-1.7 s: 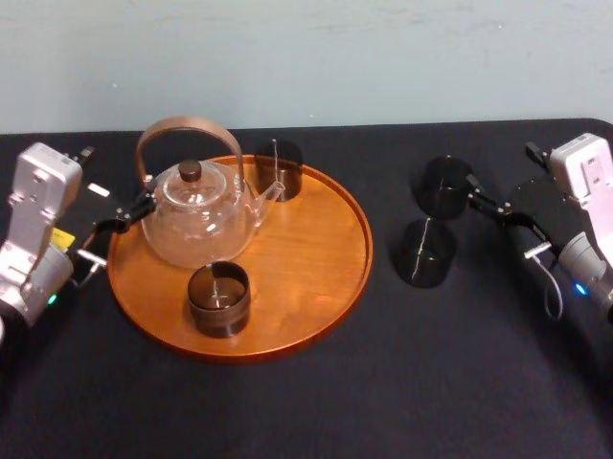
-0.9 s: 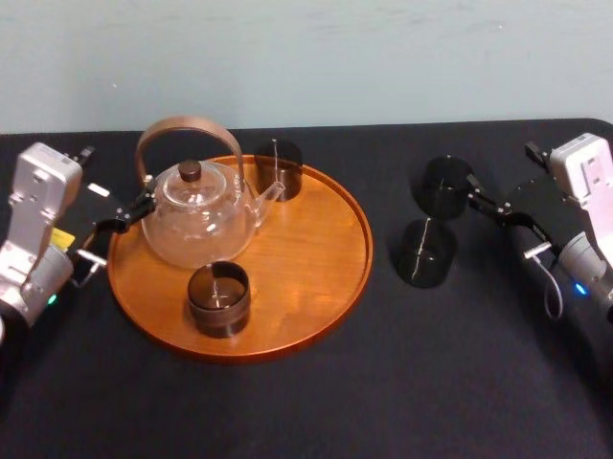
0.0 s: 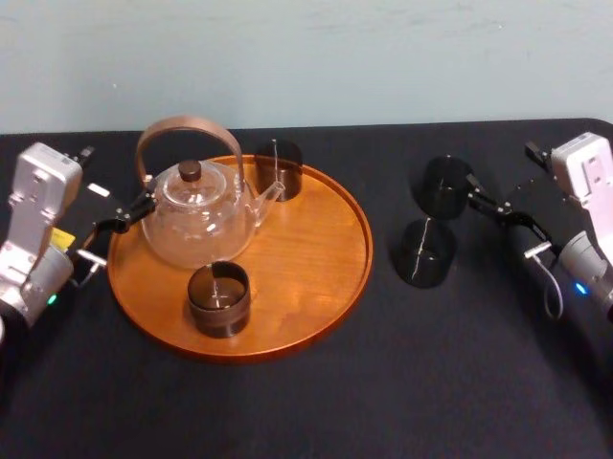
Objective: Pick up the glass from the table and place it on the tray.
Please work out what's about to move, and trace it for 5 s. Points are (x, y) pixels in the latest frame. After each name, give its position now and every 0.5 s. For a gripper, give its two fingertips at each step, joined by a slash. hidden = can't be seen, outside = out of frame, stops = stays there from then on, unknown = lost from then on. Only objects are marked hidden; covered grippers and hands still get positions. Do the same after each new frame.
robot's right gripper: (473, 181)/(527, 153) (466, 201)/(518, 171) (470, 221)/(523, 188) (444, 258)/(495, 221) (425, 277)/(473, 241) (425, 280)/(473, 245) (423, 284)/(469, 252) (417, 272)/(463, 240) (399, 263)/(443, 232) (393, 262)/(436, 233) (394, 261)/(434, 234)

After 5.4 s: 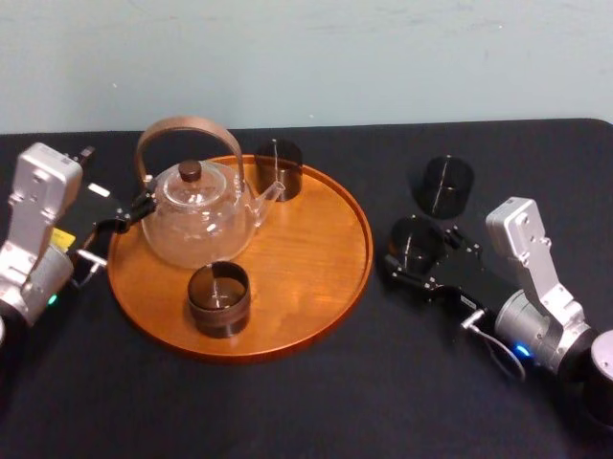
smoked glass cup: (416, 249) (396, 235) (352, 228) (315, 240) (298, 258) (291, 269) (287, 274) stops
robot's right gripper: (390, 261)/(430, 232) (372, 249)/(412, 215) (327, 245)/(365, 207) (292, 257)/(328, 218) (276, 277)/(310, 237) (271, 288)/(304, 248) (265, 293)/(298, 253) (264, 295)/(297, 255) (267, 300)/(303, 257) (282, 305)/(318, 261) (308, 315)/(345, 271)

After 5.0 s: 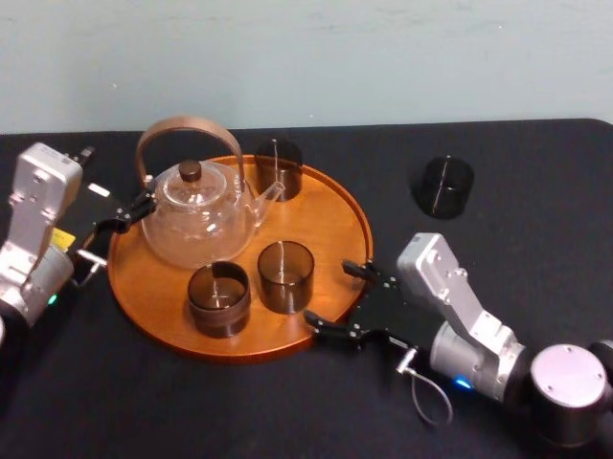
robot's right gripper: (308, 315)/(345, 271) (350, 305)/(390, 264) (390, 277)/(434, 241) (427, 259)/(474, 231) (451, 231)/(500, 205) (450, 211)/(498, 187) (435, 203)/(482, 180) (427, 194)/(473, 172) (420, 185)/(465, 163) stops

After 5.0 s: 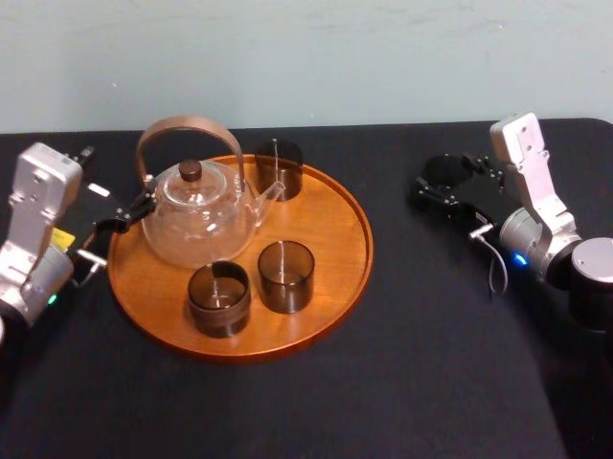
smoked glass cup: (443, 186) (440, 186) (417, 178) (387, 175) (359, 176) (334, 187) (324, 197) (324, 202) (324, 207) (324, 211) (325, 214)
robot's right gripper: (422, 184)/(464, 164) (417, 185)/(458, 163) (392, 181)/(434, 153) (362, 180)/(403, 149) (335, 179)/(374, 148) (309, 192)/(347, 160) (298, 202)/(335, 170) (301, 207)/(338, 175) (303, 211)/(340, 180) (303, 215)/(339, 184) (303, 220)/(339, 190)

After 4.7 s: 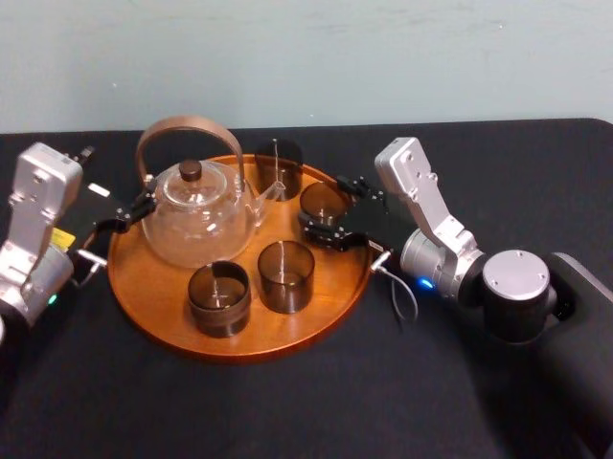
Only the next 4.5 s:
robot's right gripper: (302, 218)/(338, 187) (304, 220)/(341, 189) (304, 222)/(342, 190) (306, 227)/(345, 193) (324, 230)/(363, 196) (333, 245)/(372, 210) (361, 245)/(401, 212) (429, 210)/(476, 182) (458, 191)/(509, 166) (455, 193)/(505, 168)

